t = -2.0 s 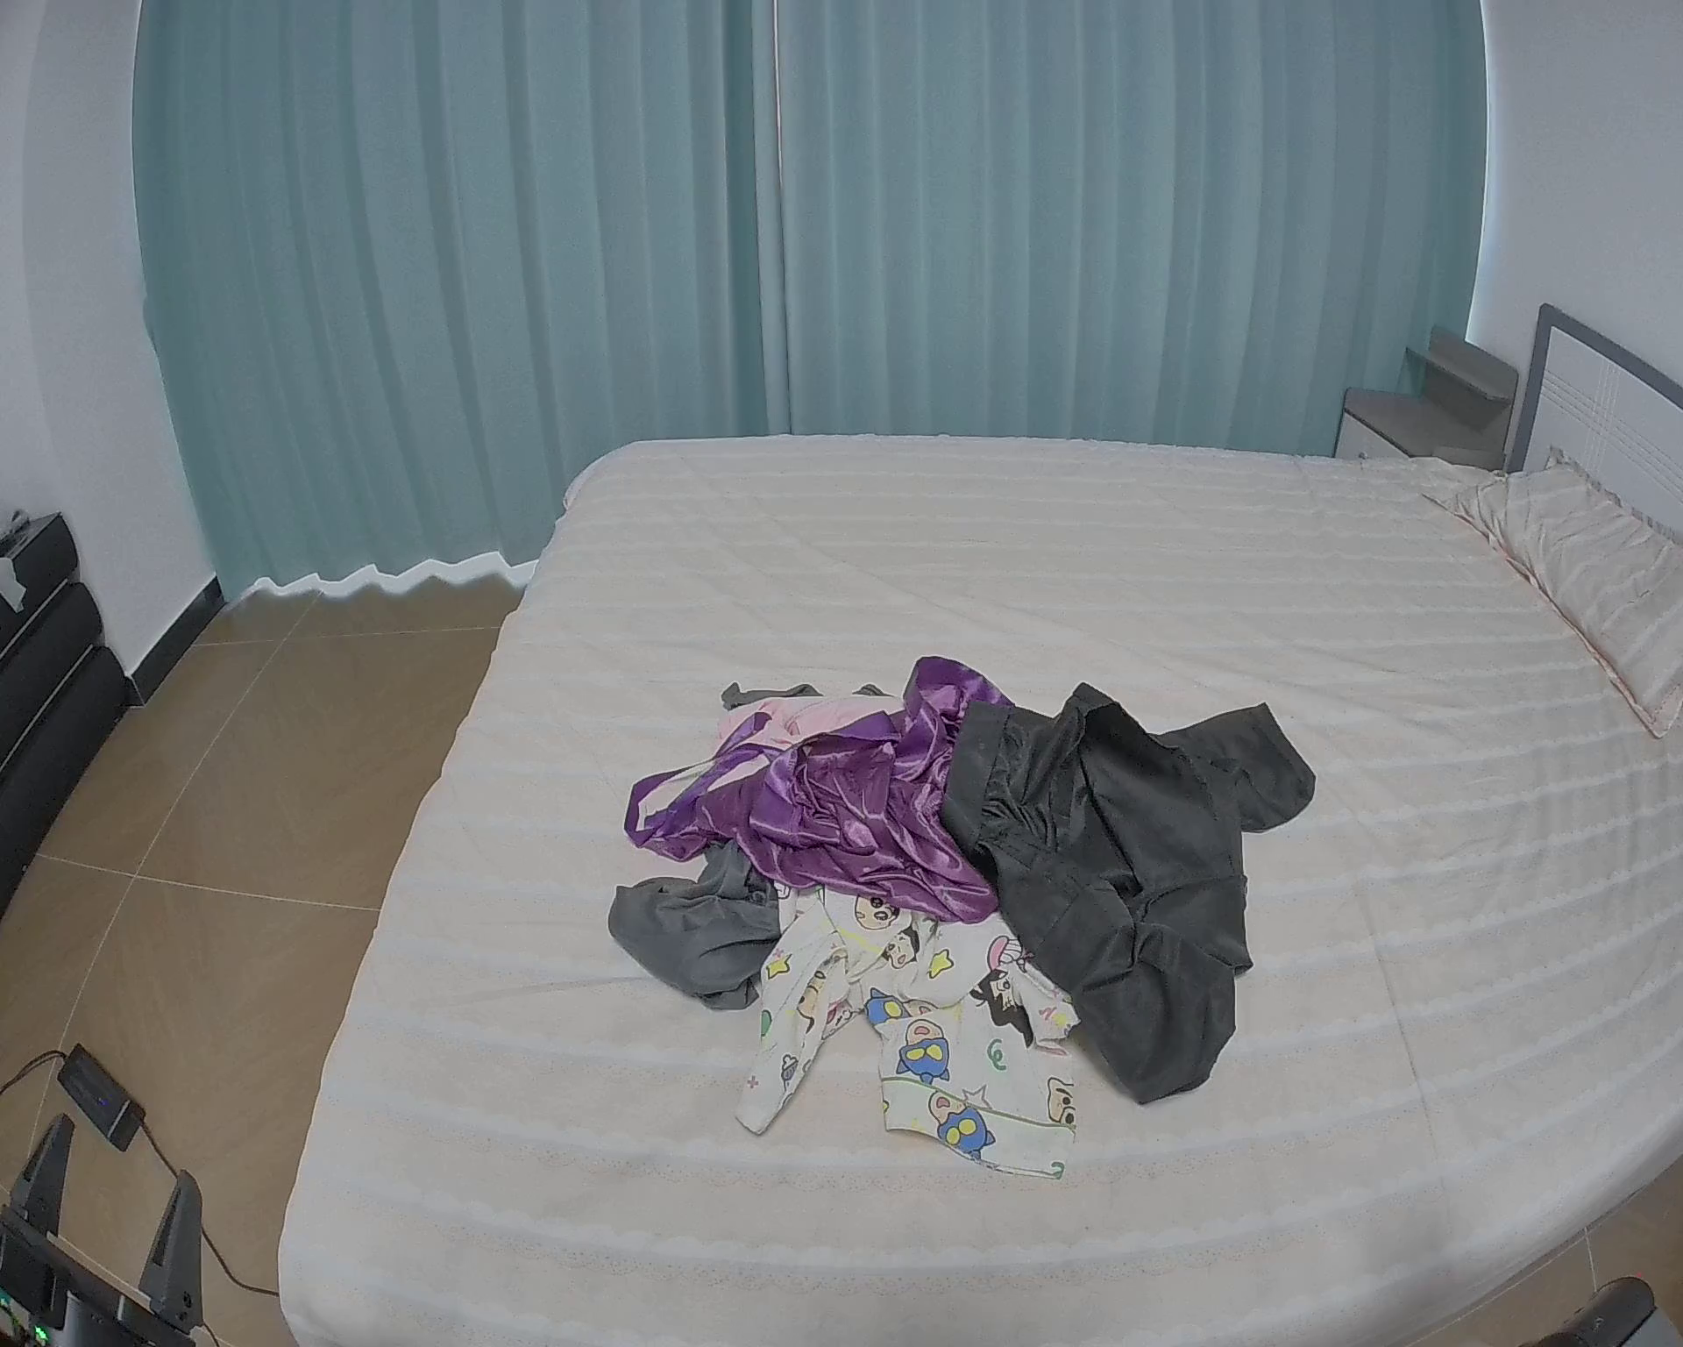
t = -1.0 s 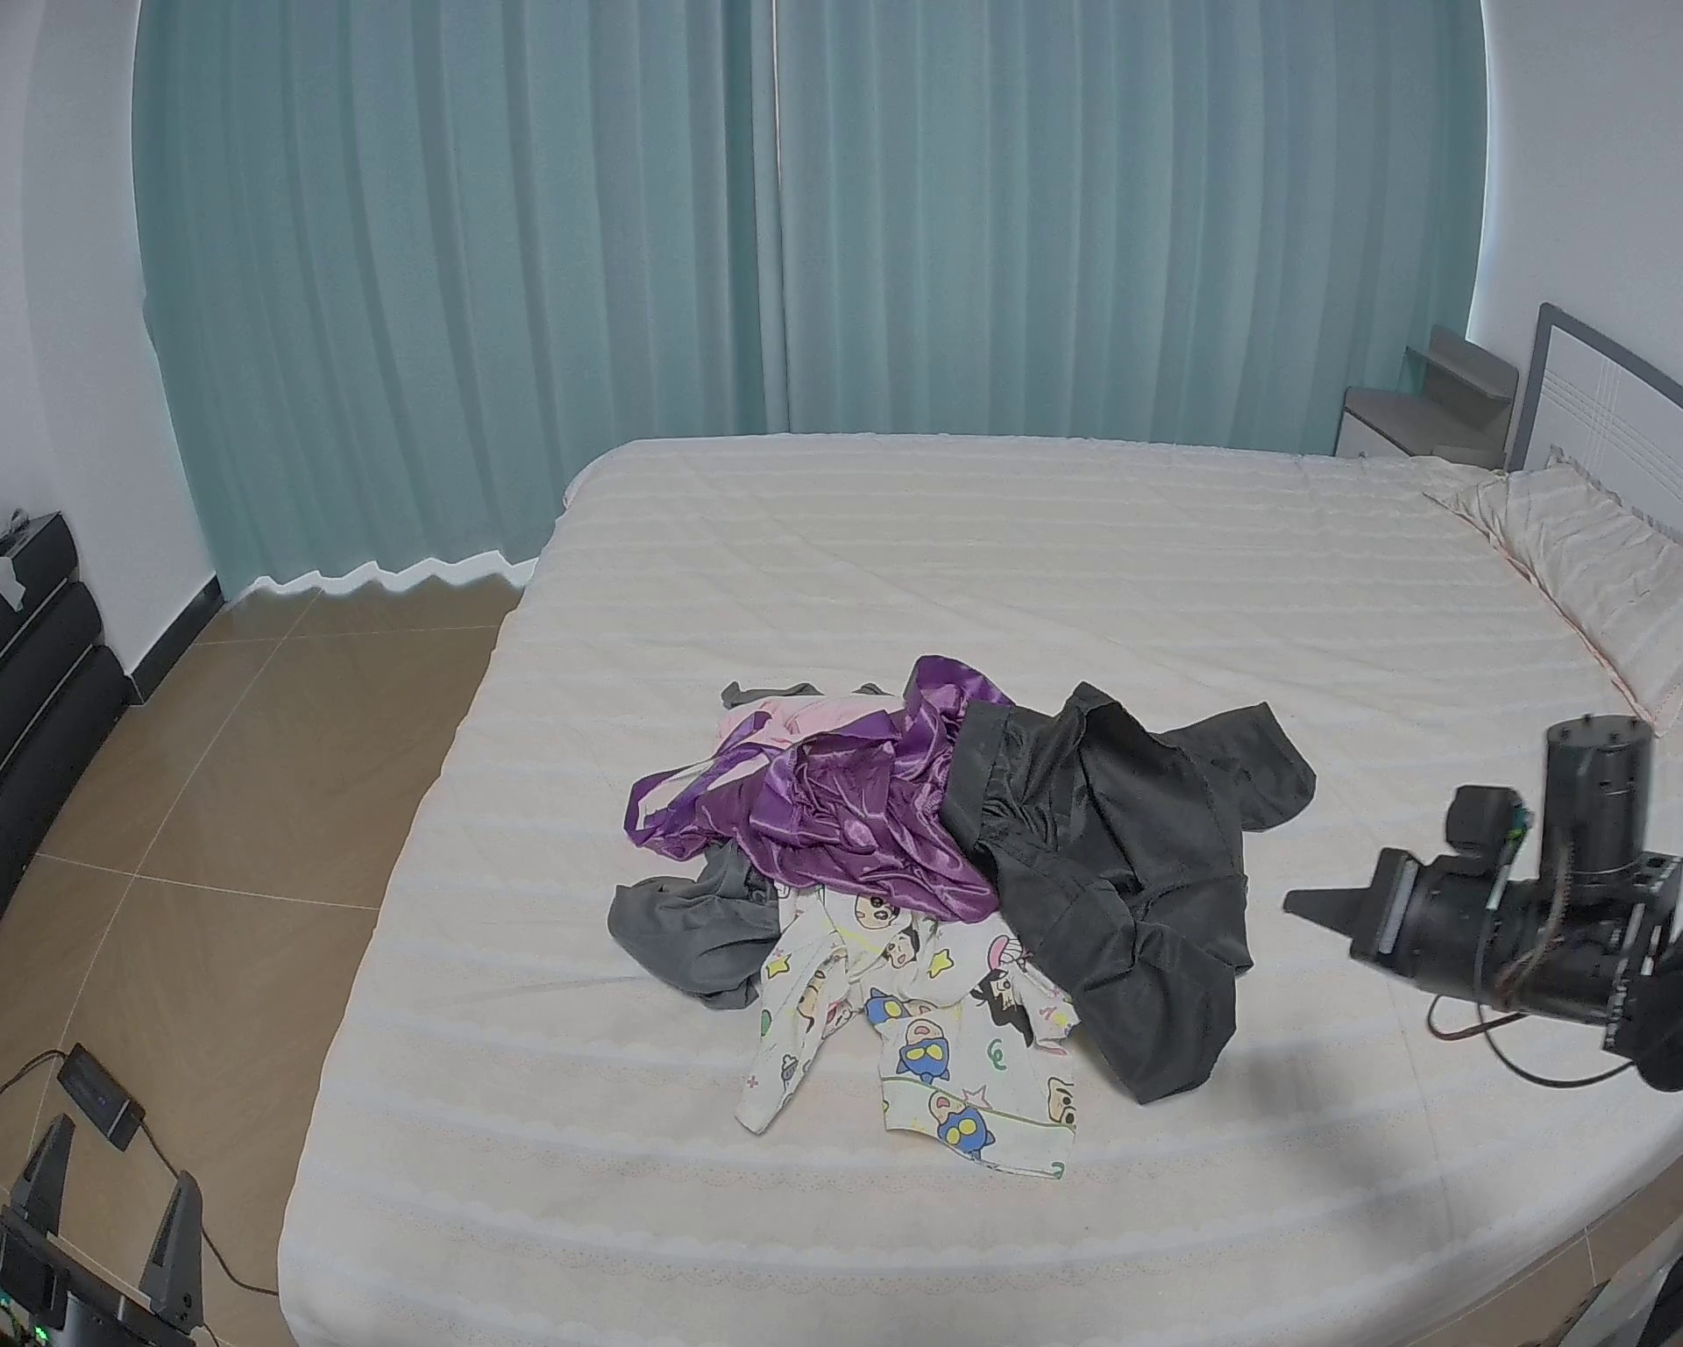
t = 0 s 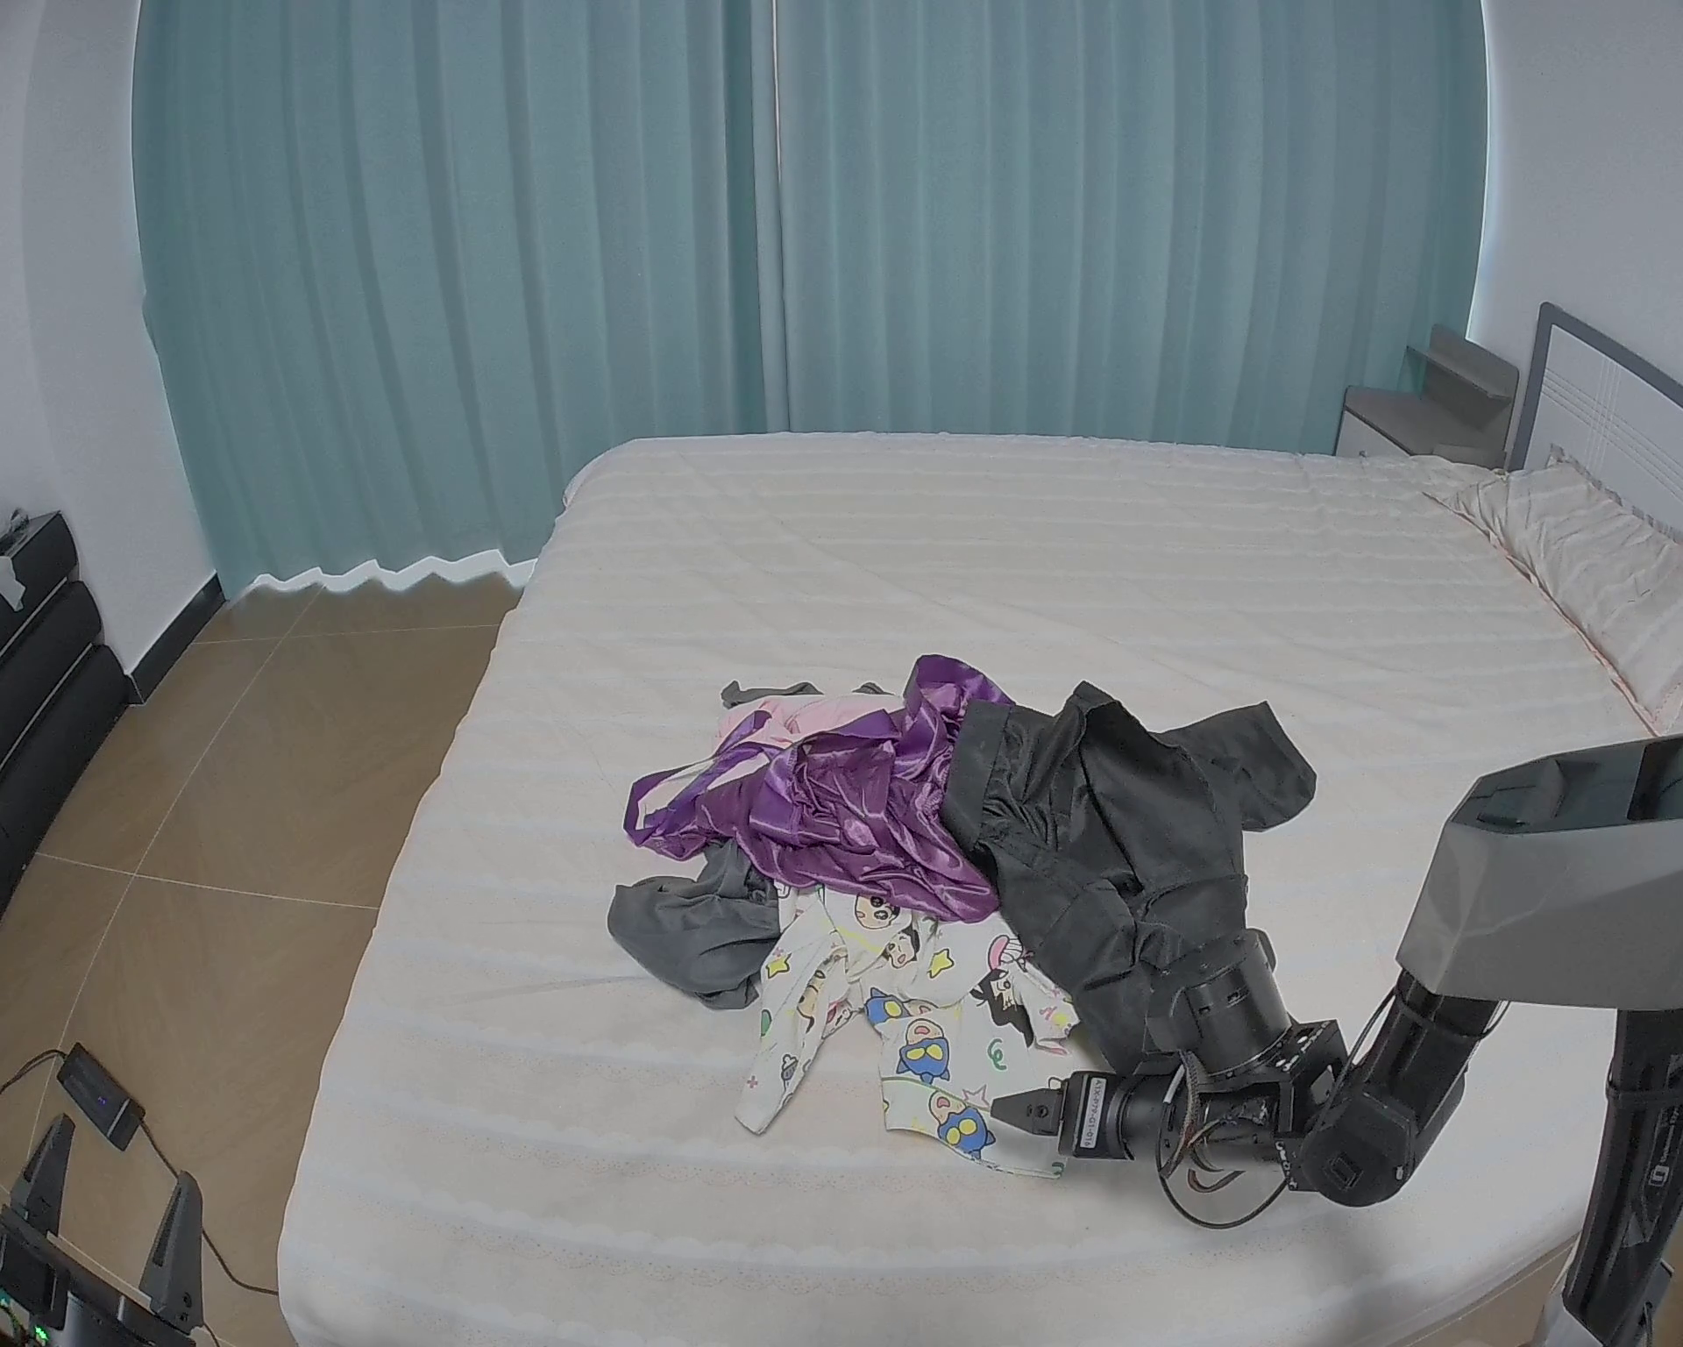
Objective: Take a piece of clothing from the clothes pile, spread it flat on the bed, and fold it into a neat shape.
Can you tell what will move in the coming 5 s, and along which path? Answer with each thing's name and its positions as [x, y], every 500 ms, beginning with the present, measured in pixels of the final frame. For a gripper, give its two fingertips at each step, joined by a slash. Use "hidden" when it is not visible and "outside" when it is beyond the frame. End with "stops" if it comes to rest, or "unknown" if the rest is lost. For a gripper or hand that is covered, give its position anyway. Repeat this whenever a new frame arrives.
white cartoon-print pajama shirt: [915, 1013] [915, 1013] [915, 1013] [915, 1013] [916, 1011] [927, 990] [960, 968] [990, 943] [1007, 910] [1025, 877] [1040, 856]
robot's left gripper: [70, 1119]/[185, 1174] [70, 1119]/[185, 1175] [70, 1119]/[185, 1174] [70, 1119]/[185, 1174] [70, 1119]/[185, 1174] [70, 1119]/[185, 1175] [79, 1116]/[206, 1192] [20, 1016]/[121, 1109] [295, 994]/[404, 1112] [652, 1011]/[786, 1114] [734, 1073]/[874, 1139]
robot's right gripper: [1003, 1103]/[1116, 1114] [968, 1128]/[1084, 1127] [942, 1109]/[1060, 1112] [970, 1111]/[998, 1113] [997, 1105]/[1001, 1105] [1027, 1018]/[1031, 1019] [1106, 917]/[1108, 918] [1168, 786]/[1169, 787] [1196, 650]/[1196, 652] [1222, 503]/[1222, 505] [1222, 470]/[1222, 473]

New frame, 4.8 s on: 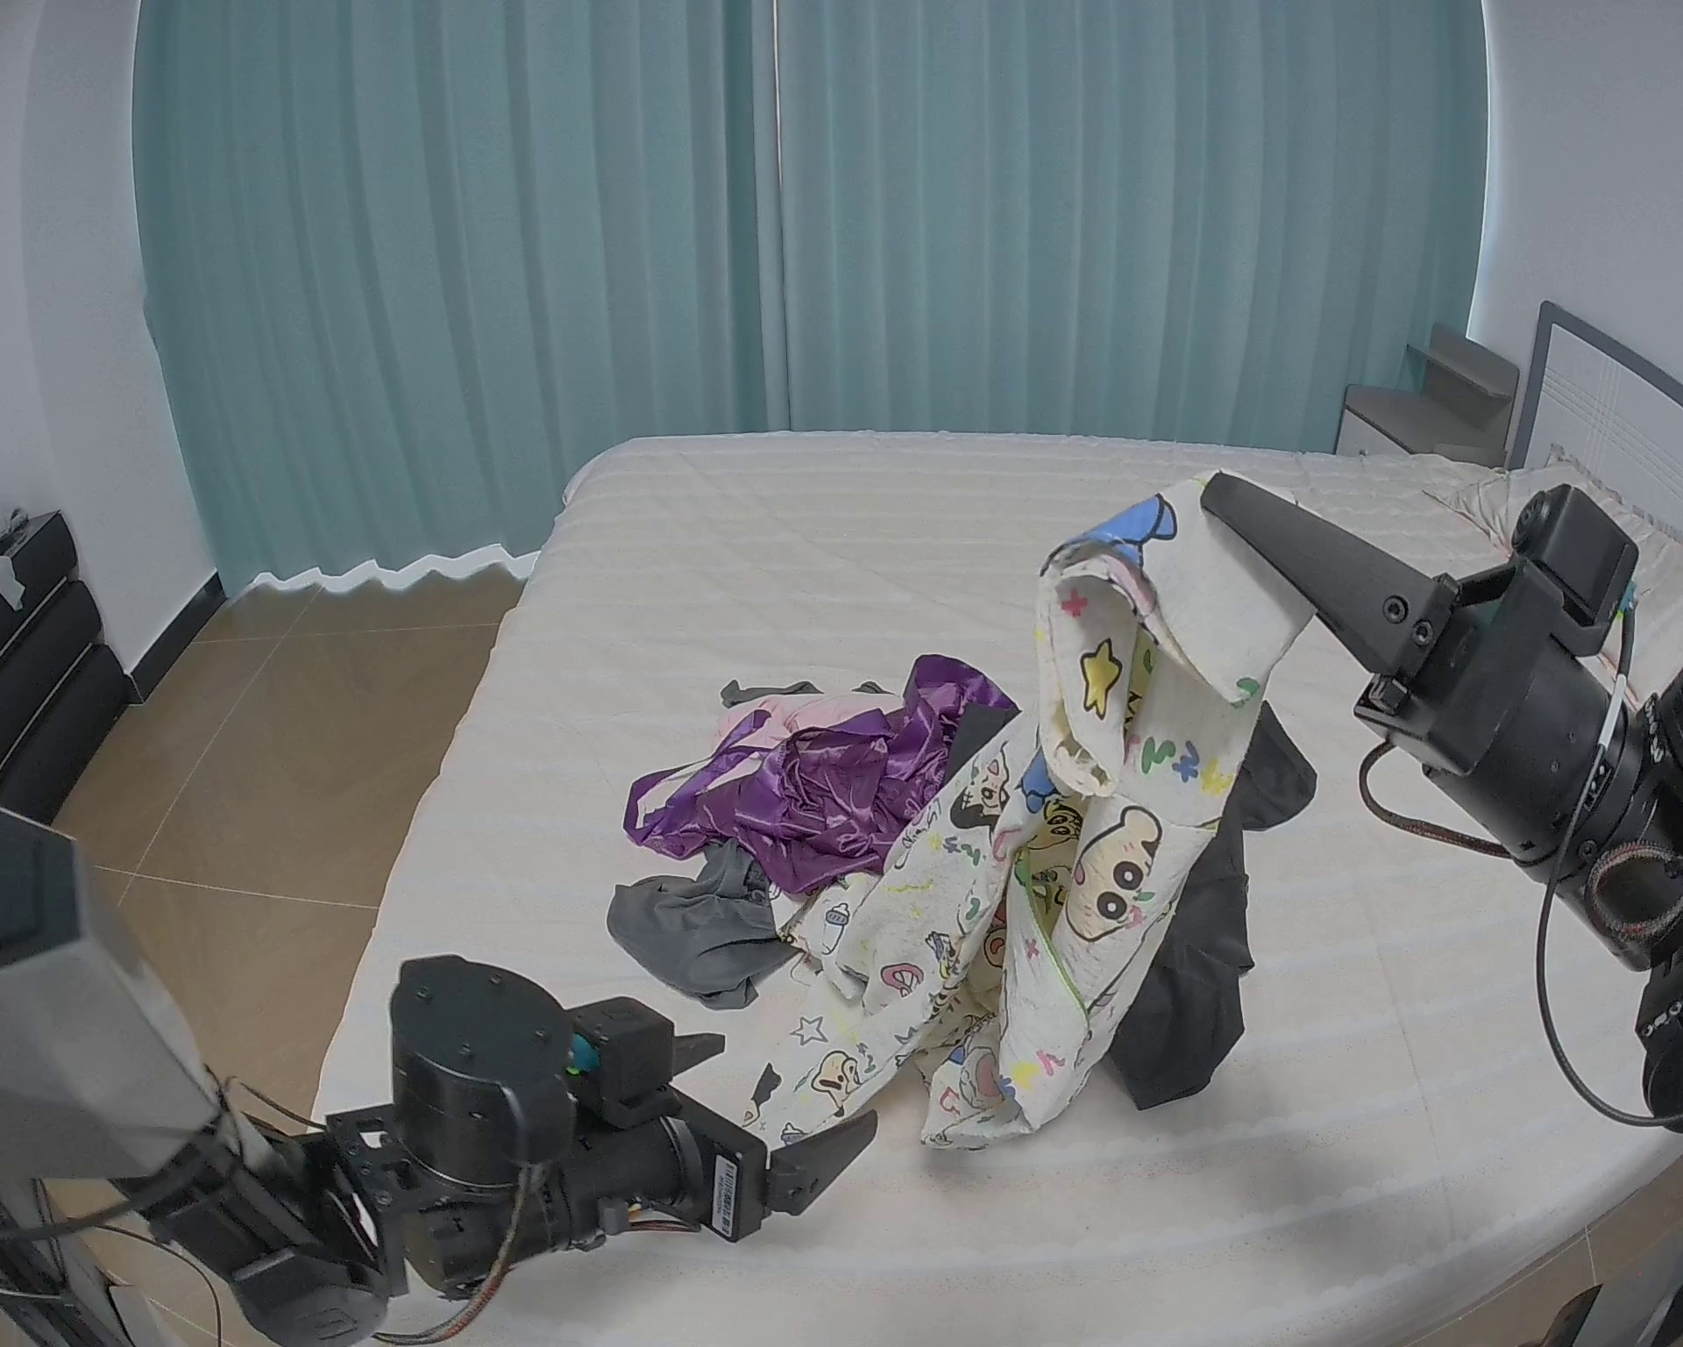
white cartoon-print pajama shirt: [1036, 858] [1045, 854] [1054, 851] [1059, 896] [1036, 896] [1009, 889] [988, 952] [980, 991] [971, 963] [954, 945] [936, 946]
robot's left gripper: [719, 1042]/[865, 1115] [733, 1088]/[867, 1144] [749, 1061]/[874, 1090] [776, 1042]/[781, 1042] [668, 867]/[674, 866] [611, 654]/[618, 652] [654, 786]/[659, 784] [697, 822]/[702, 820] [699, 827]/[704, 824] [699, 822]/[704, 819] [698, 814]/[702, 811]
robot's right gripper: [1218, 486]/[1218, 489] [1223, 468]/[1223, 471] [1236, 464]/[1237, 466] [1249, 535]/[1250, 537] [1265, 628]/[1267, 631] [1311, 412]/[1311, 418] [1207, 747]/[1208, 751] [1205, 799]/[1206, 802] [1200, 809]/[1201, 811] [1213, 778]/[1213, 781] [1223, 766]/[1223, 769]

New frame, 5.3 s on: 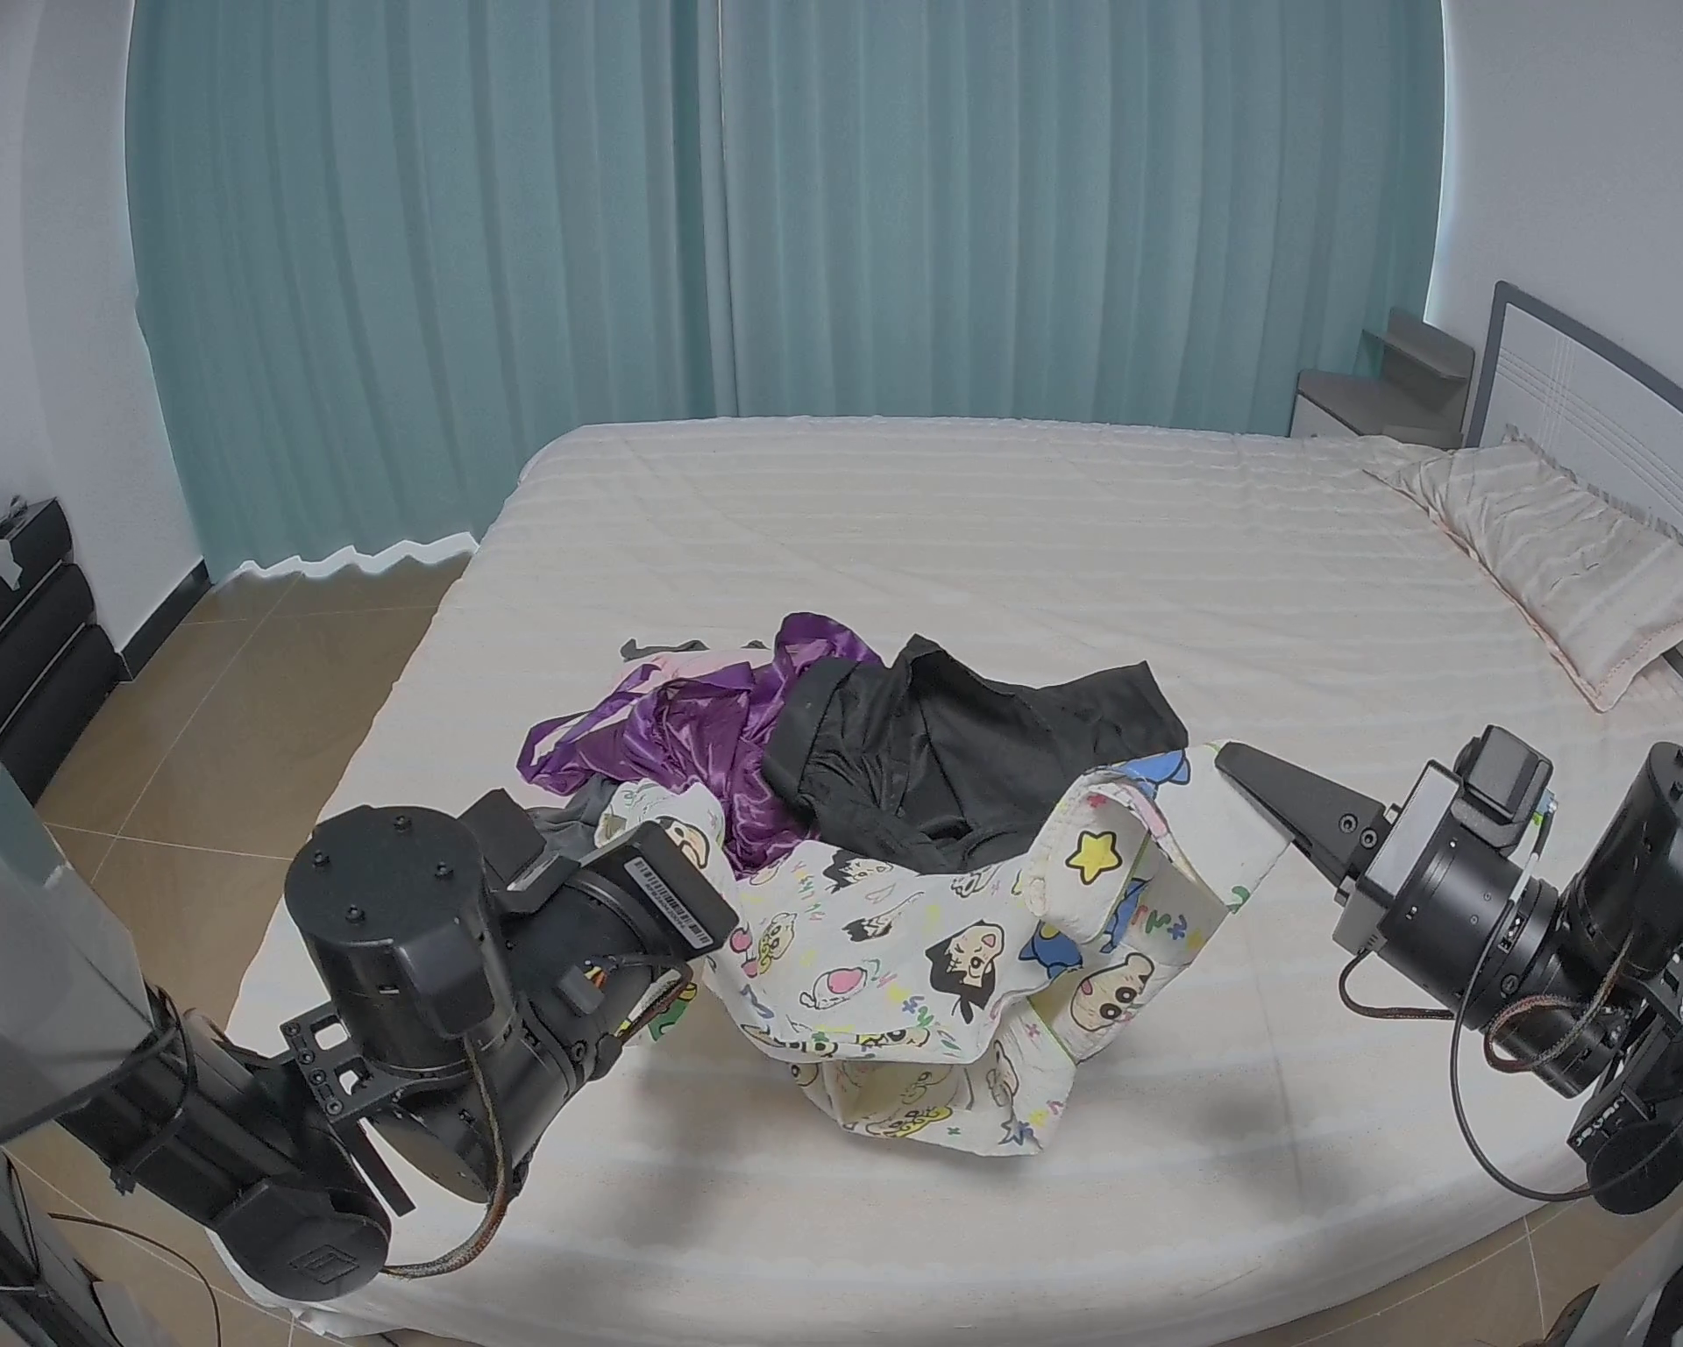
white cartoon-print pajama shirt: [926, 947] [911, 944] [919, 959] [926, 975] [930, 982] [933, 985] [936, 987] [937, 987] [941, 960] [960, 923] [994, 858]
robot's left gripper: [696, 810]/[701, 807] [695, 807]/[700, 804] [695, 802]/[699, 799] [690, 798]/[695, 795] [685, 791]/[690, 788] [683, 788]/[688, 785] [682, 787]/[686, 784] [680, 784]/[685, 781] [657, 753]/[662, 750] [598, 677]/[603, 673] [471, 575]/[475, 570]
robot's right gripper: [1229, 756]/[1229, 760] [1236, 746]/[1237, 750] [1248, 734]/[1249, 738] [1258, 725]/[1258, 728] [1264, 713]/[1264, 716] [1267, 710]/[1267, 713] [1277, 700]/[1277, 704] [1280, 697]/[1280, 701] [1299, 684]/[1299, 687] [1385, 625]/[1384, 628] [1500, 374]/[1498, 379]

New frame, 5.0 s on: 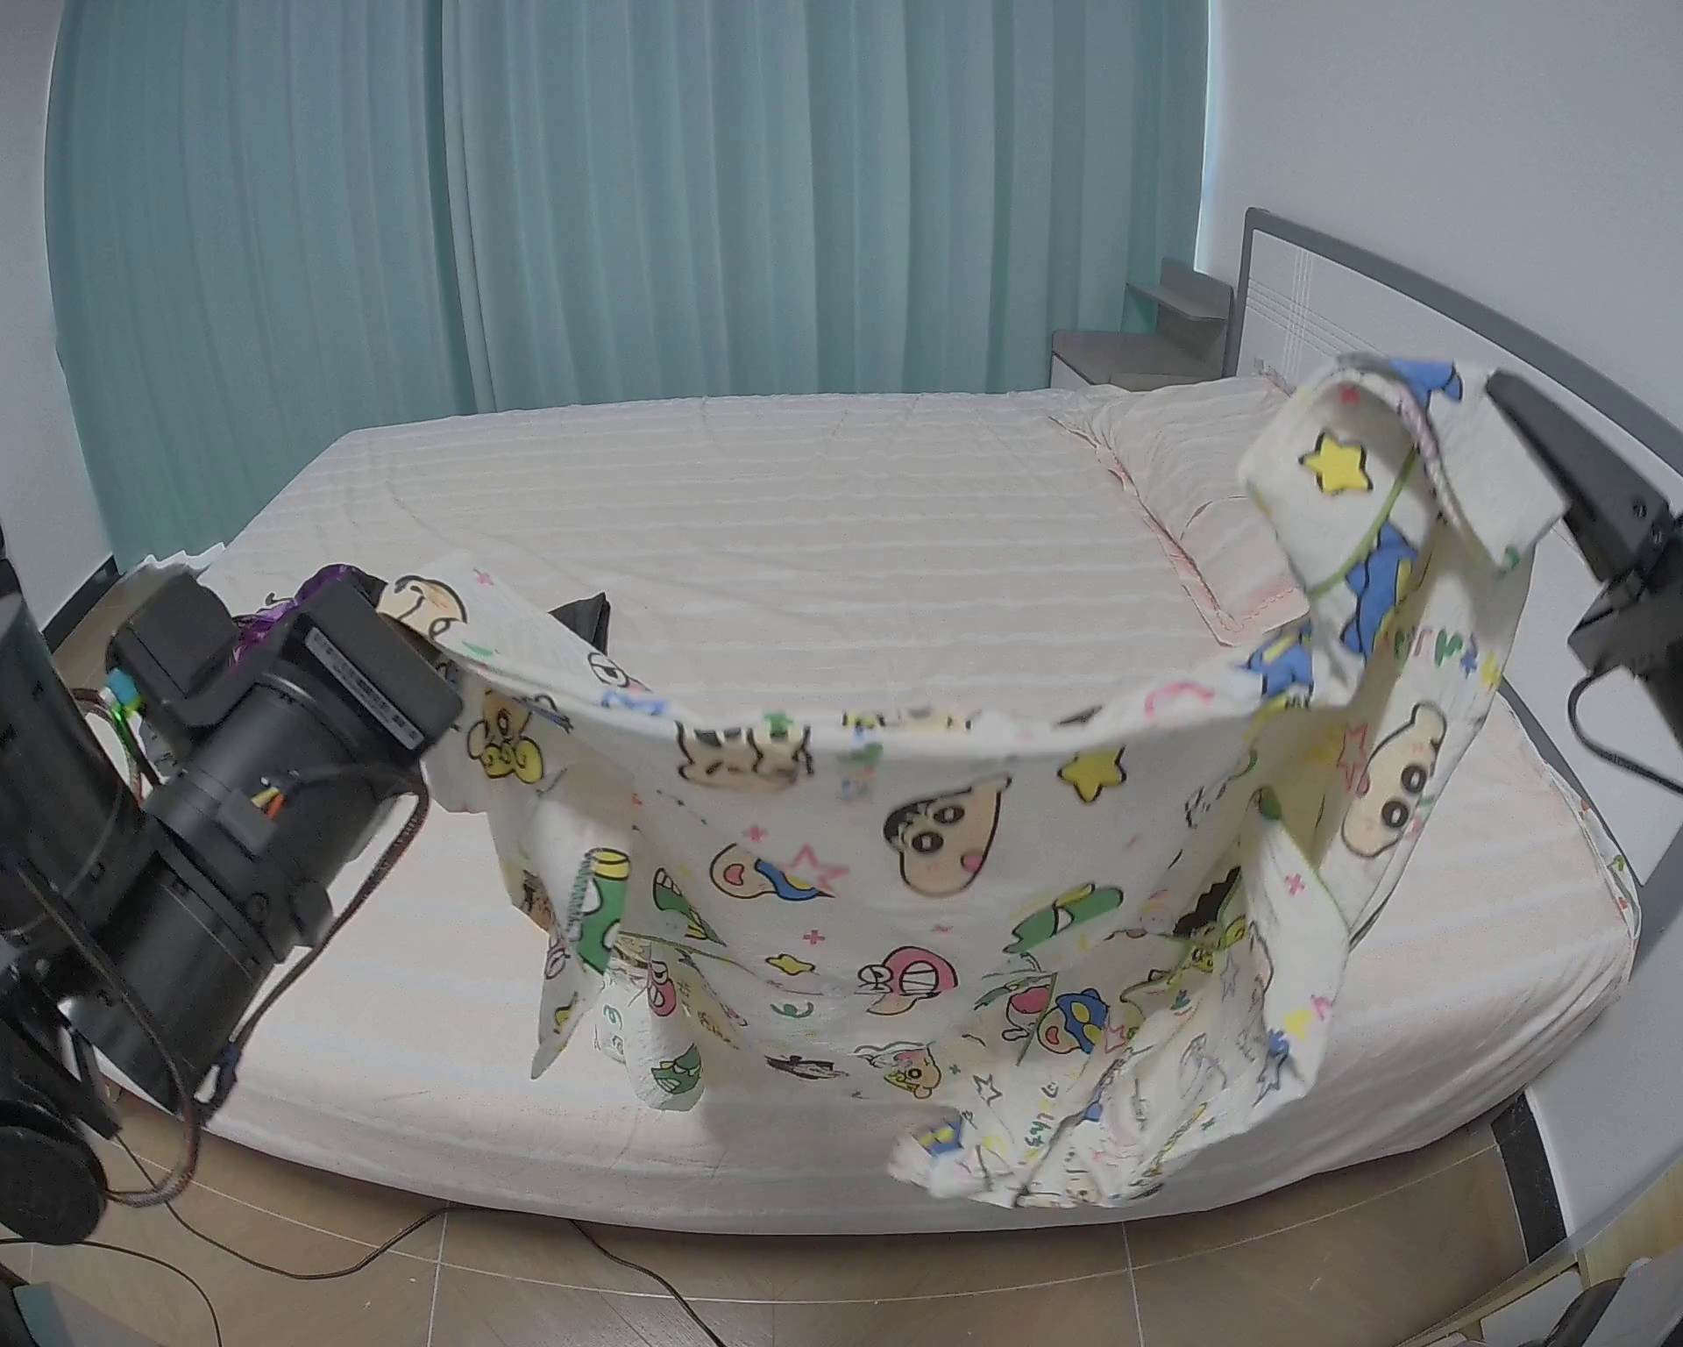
white cartoon-print pajama shirt: [994, 858] [934, 763] [920, 810] [932, 865] [930, 926] [921, 970] [913, 1000] [906, 1032] [899, 1058] stops
robot's left gripper: [471, 575]/[475, 570] [349, 527]/[353, 522] [454, 620]/[458, 615] [536, 627]/[540, 623] [602, 720]/[606, 717] [620, 761]/[623, 758] [636, 783]/[640, 781] [637, 815]/[658, 800] [567, 835]/[647, 765] [510, 819]/[584, 738] [534, 939]/[600, 823]
robot's right gripper: [1500, 374]/[1498, 379] [1464, 275]/[1463, 280] [1336, 357]/[1337, 361] [1279, 404]/[1280, 408] [1235, 491]/[1236, 494] [1217, 574]/[1218, 576] [1207, 616]/[1208, 619] [1186, 665]/[1197, 680] [1181, 652]/[1225, 725] [1243, 785]/[1296, 846] [1276, 929]/[1329, 956]

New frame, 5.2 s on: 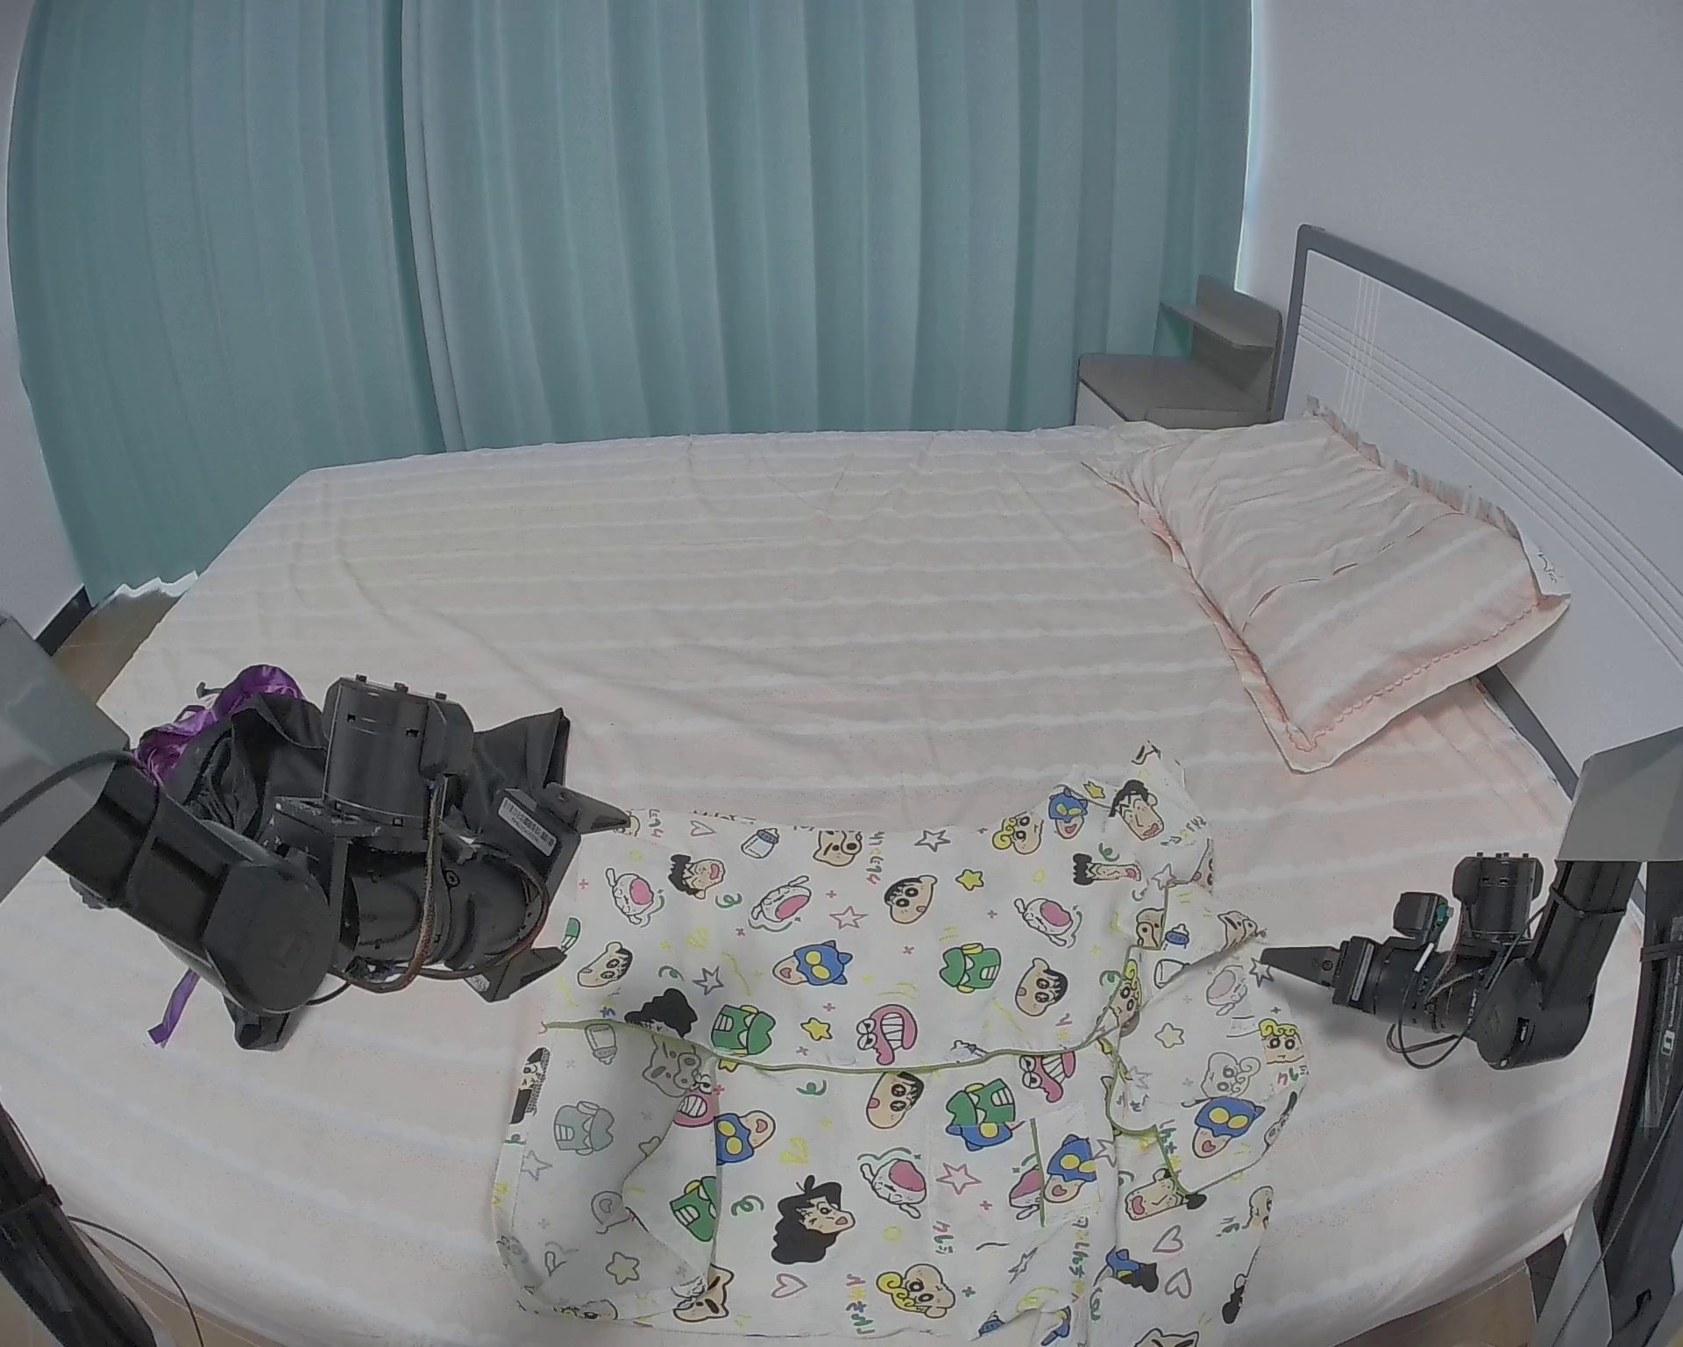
white cartoon-print pajama shirt: [899, 1058] [899, 1058] [904, 1058] [926, 1058] [945, 1058] [947, 1055] [945, 1035] [939, 974] stops
robot's left gripper: [563, 950]/[624, 825] [558, 966]/[620, 841] [557, 963]/[618, 837] [556, 962]/[617, 836] [556, 962]/[616, 836] [560, 978]/[623, 853] [580, 1007]/[646, 882] [621, 1078]/[696, 959] [643, 1128]/[744, 1039] [659, 1119]/[767, 1044] [678, 1088]/[752, 1035]
robot's right gripper: [1265, 955]/[1319, 976] [1213, 968]/[1274, 983] [1259, 983]/[1262, 983] [1327, 958]/[1330, 959] [1363, 940]/[1365, 941] [1363, 910]/[1418, 945] [1335, 900]/[1375, 970] [1294, 929]/[1327, 1014] [1290, 924]/[1319, 1010] [1294, 910]/[1321, 999] [1298, 907]/[1324, 996]

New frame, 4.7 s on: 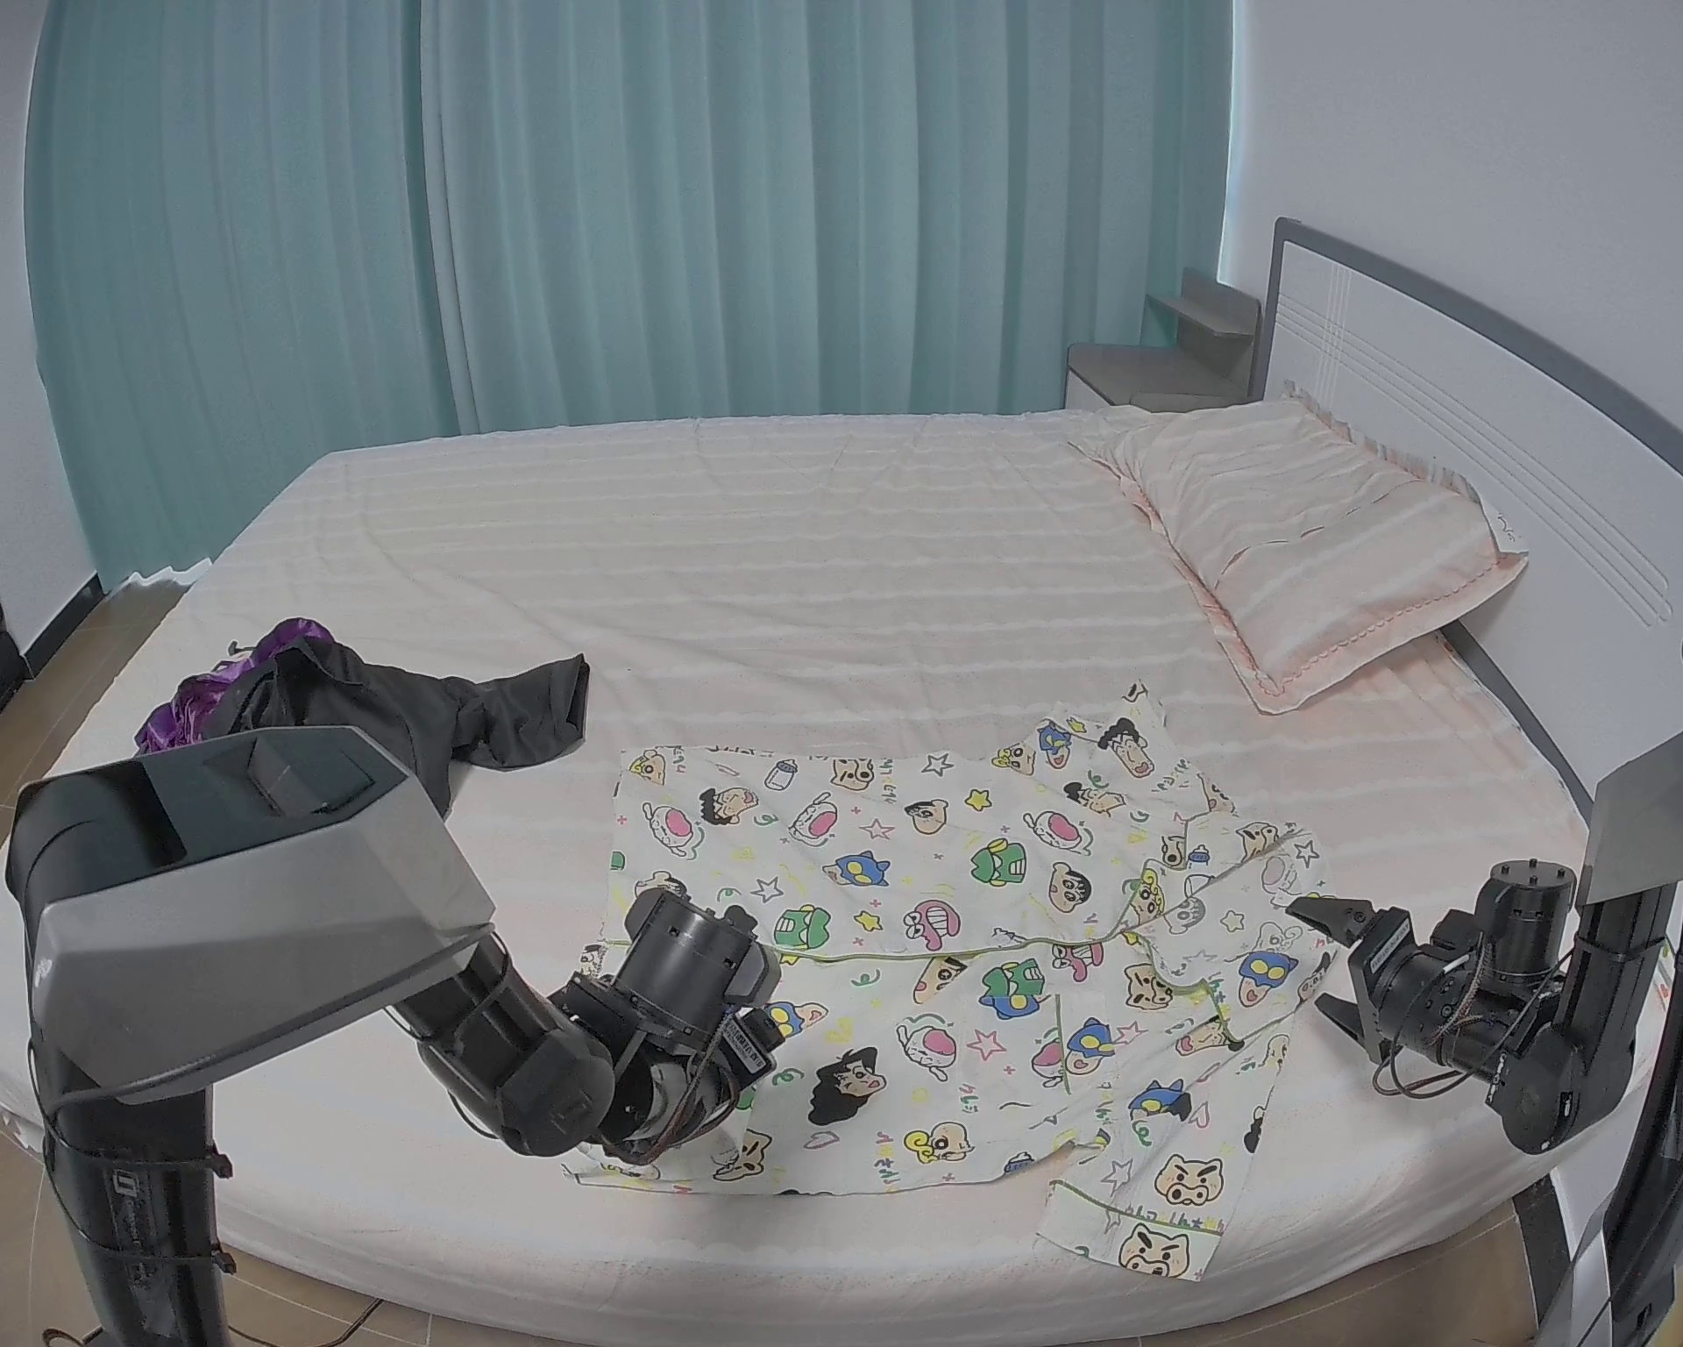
white cartoon-print pajama shirt: [939, 966] [939, 966] [936, 966] [933, 966] [931, 966] [931, 966] [931, 962] [929, 942] [928, 925] stops
robot's left gripper: [664, 1114]/[770, 1039] [685, 1061]/[693, 1054] [625, 984]/[629, 981] [608, 944]/[611, 941] [597, 946]/[604, 942] [506, 961]/[587, 891] [484, 993]/[559, 910] [496, 1083]/[571, 992] [500, 1106]/[568, 1008] stops
robot's right gripper: [1295, 908]/[1322, 998] [1298, 906]/[1325, 996] [1300, 902]/[1326, 992] [1301, 901]/[1326, 991] [1301, 901]/[1326, 991] [1300, 902]/[1326, 992] [1299, 903]/[1325, 993] [1294, 929]/[1333, 1007] [1246, 1013]/[1306, 1066] [1161, 1045]/[1238, 1077] [1247, 1081]/[1250, 1081]

